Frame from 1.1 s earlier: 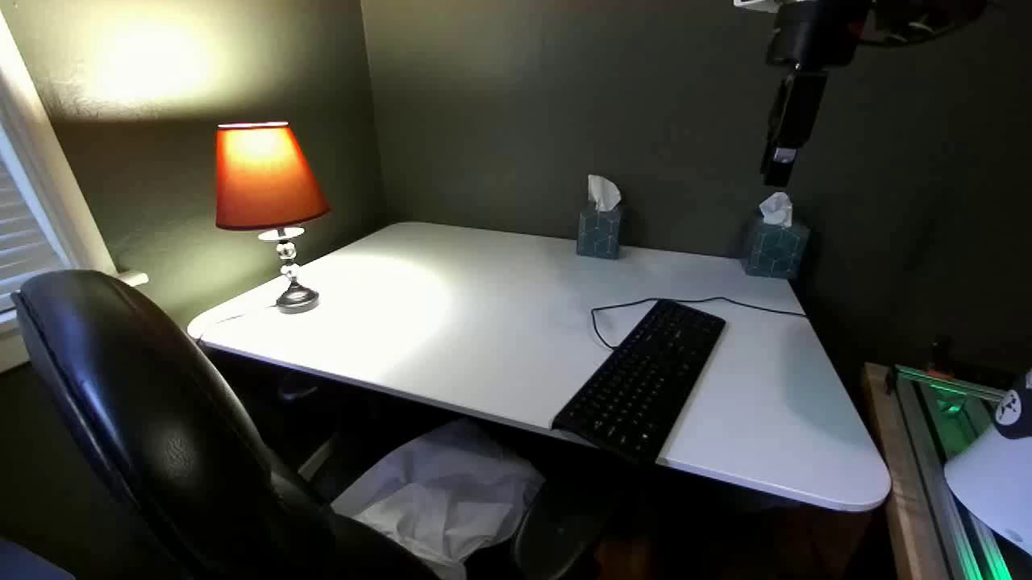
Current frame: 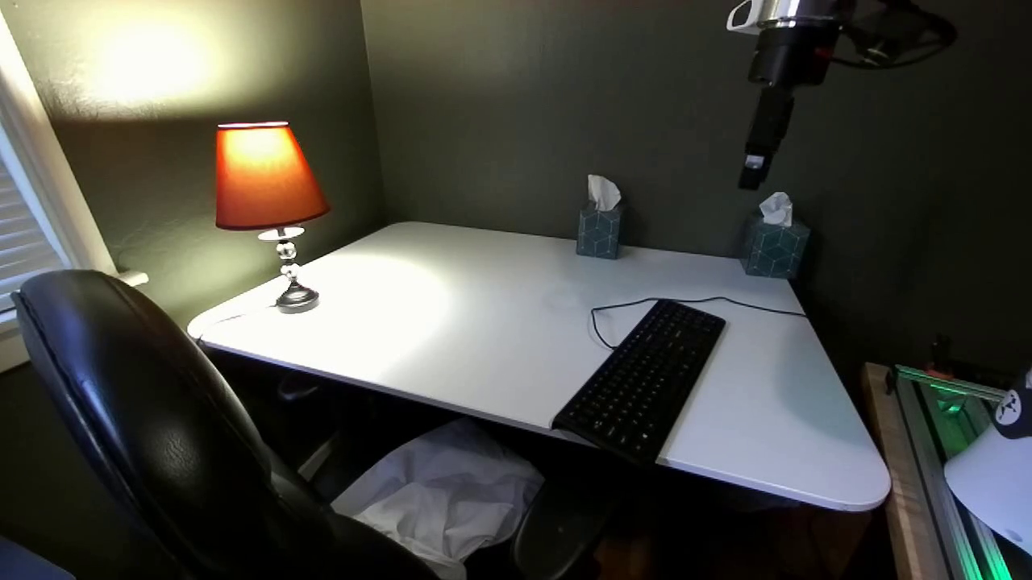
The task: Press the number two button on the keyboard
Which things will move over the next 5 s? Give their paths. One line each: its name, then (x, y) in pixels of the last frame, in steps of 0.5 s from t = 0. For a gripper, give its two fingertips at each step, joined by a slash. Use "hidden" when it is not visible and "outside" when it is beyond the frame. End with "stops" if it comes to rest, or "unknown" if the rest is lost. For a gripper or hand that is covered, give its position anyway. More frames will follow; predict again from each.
gripper: (754, 183)/(747, 191) (746, 207)/(727, 212) (733, 228)/(710, 235) (723, 245)/(699, 255) (722, 243)/(698, 253) (708, 254)/(689, 262) (693, 278)/(688, 280) (693, 292)/(693, 292) (696, 297)/(695, 297) (692, 303)/(692, 303) (688, 308)/(687, 308)

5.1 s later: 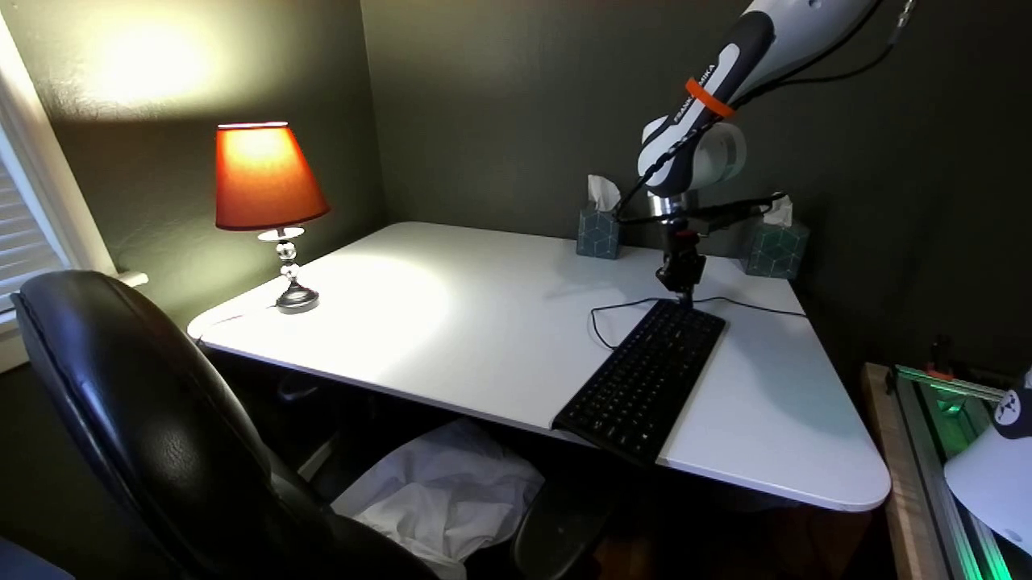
gripper: (687, 308)/(687, 308) (686, 312)/(685, 312) (684, 313)/(684, 313) (683, 314)/(683, 314) (681, 315)/(681, 316) (681, 315)/(680, 316) (680, 315)/(680, 315) (679, 312)/(679, 312) (679, 300)/(675, 302) (688, 281)/(669, 290) (694, 264)/(668, 275)

